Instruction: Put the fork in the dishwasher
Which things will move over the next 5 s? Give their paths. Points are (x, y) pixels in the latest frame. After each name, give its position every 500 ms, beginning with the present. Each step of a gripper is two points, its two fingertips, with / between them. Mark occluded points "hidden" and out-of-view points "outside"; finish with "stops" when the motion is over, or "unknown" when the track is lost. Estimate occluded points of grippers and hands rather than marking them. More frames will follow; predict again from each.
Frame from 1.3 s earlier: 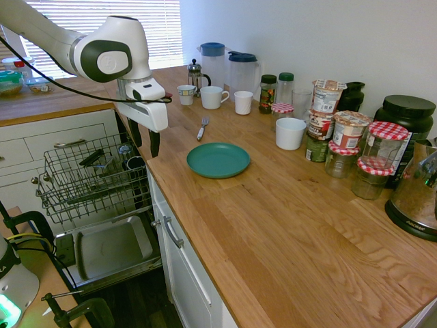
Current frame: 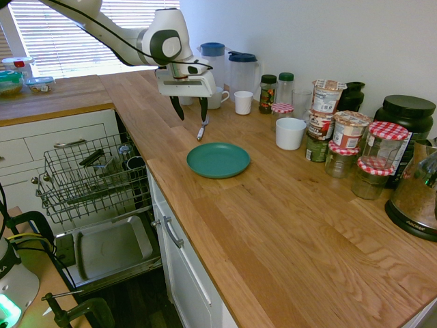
fork with white handle: (202, 128) (202, 128) (202, 128) (202, 128) (202, 128) (201, 128) (199, 122) (171, 108) (139, 106) (118, 114) (103, 131)
gripper: (204, 120)/(184, 119) (208, 123)/(188, 122) (212, 128)/(193, 126) (211, 129)/(191, 127) (210, 129)/(194, 127) (204, 129)/(199, 128) (203, 128)/(202, 128) (181, 106)/(180, 106) (141, 102)/(140, 102) (127, 111)/(127, 111) (93, 129)/(92, 128)

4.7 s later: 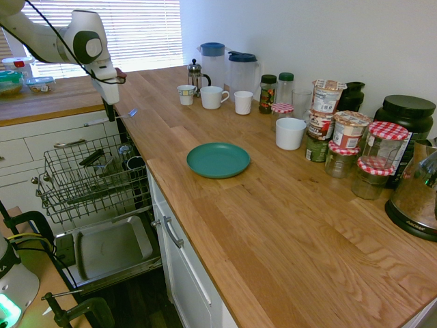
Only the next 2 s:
fork with white handle: (110, 119) (97, 142) (85, 164) (95, 179) (100, 183)
gripper: (113, 118)/(112, 118) (79, 140)/(79, 140) (82, 165)/(82, 164) (97, 180)/(97, 179) (103, 181)/(103, 180)

